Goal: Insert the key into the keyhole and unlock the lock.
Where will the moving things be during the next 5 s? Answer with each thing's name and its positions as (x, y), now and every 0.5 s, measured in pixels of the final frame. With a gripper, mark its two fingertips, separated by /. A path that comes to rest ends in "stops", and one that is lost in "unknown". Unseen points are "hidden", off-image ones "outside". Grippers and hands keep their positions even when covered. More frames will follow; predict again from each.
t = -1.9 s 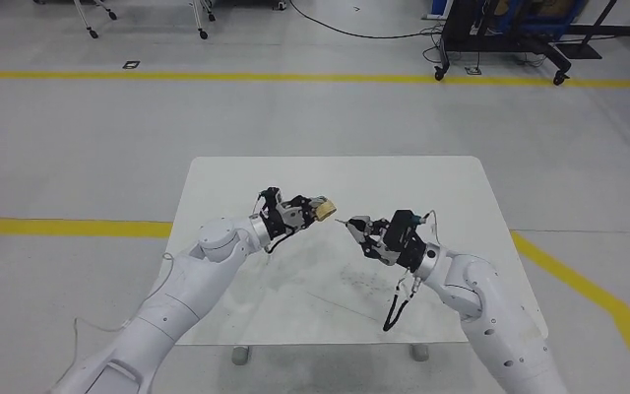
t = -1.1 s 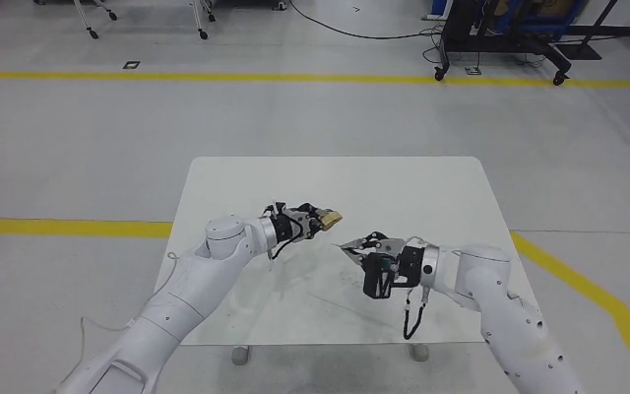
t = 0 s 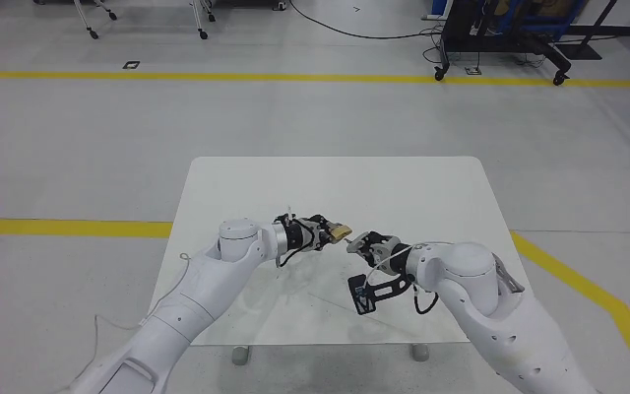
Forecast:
small silver key: (349, 242) (350, 241) (358, 233) (366, 224) (364, 225) (355, 228) (355, 228) (346, 239) (343, 242) stops
robot's right gripper: (351, 244)/(351, 244) (352, 243)/(352, 243) (349, 242)/(349, 242) (354, 237)/(354, 237) (364, 228)/(364, 227) (353, 229)/(353, 228) (356, 226)/(356, 226) (344, 241)/(344, 241) (341, 243)/(341, 242) (340, 249)/(340, 248) (337, 247)/(337, 247)

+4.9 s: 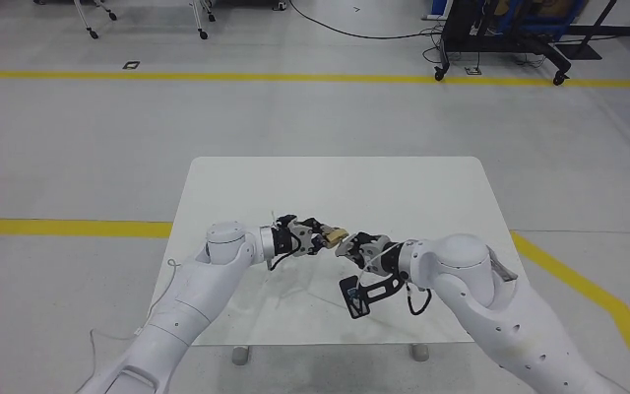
brass padlock: (334, 235) (333, 236) (334, 237) (334, 236) (329, 225) (323, 198) (324, 201) (324, 202) (321, 197) (314, 187) (313, 188)
small silver key: (341, 244) (340, 246) (340, 247) (340, 244) (337, 230) (332, 207) (332, 213) (331, 215) (328, 212) (324, 197) (324, 196)
robot's left gripper: (341, 231)/(341, 231) (339, 232)/(339, 231) (341, 234)/(341, 233) (342, 232)/(342, 232) (334, 220)/(334, 219) (326, 190)/(326, 190) (328, 191)/(328, 191) (329, 189)/(329, 189) (331, 191)/(331, 191) (311, 174)/(311, 174) (314, 177)/(313, 177)
robot's right gripper: (339, 248)/(339, 247) (338, 250)/(338, 249) (339, 248)/(339, 248) (341, 245)/(341, 244) (353, 256)/(346, 203) (347, 270)/(345, 210) (331, 261)/(331, 235) (334, 229)/(334, 228) (332, 219)/(332, 218) (324, 238)/(330, 213) (325, 212)/(331, 198)

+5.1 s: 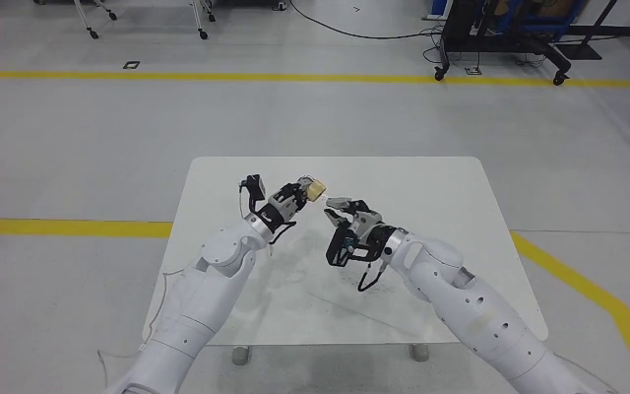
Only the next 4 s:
brass padlock: (313, 188) (316, 191) (317, 192) (319, 188) (314, 187) (332, 229) (345, 263) (357, 271) (357, 270)
small silver key: (324, 197) (326, 201) (327, 203) (331, 200) (324, 202) (334, 245) (345, 279) (363, 285) (363, 284)
robot's left gripper: (314, 178)/(314, 178) (317, 181)/(317, 181) (320, 182)/(319, 182) (324, 181)/(324, 180) (314, 171)/(314, 170) (333, 197)/(333, 197) (350, 261)/(350, 261) (338, 249)/(352, 219) (301, 149)/(298, 136)
robot's right gripper: (324, 210)/(329, 197) (326, 200)/(327, 200) (324, 202)/(324, 201) (328, 200)/(328, 199) (330, 203)/(330, 203) (352, 230)/(378, 181) (394, 224)/(430, 167) (394, 224)/(430, 167) (442, 176)/(505, 131)

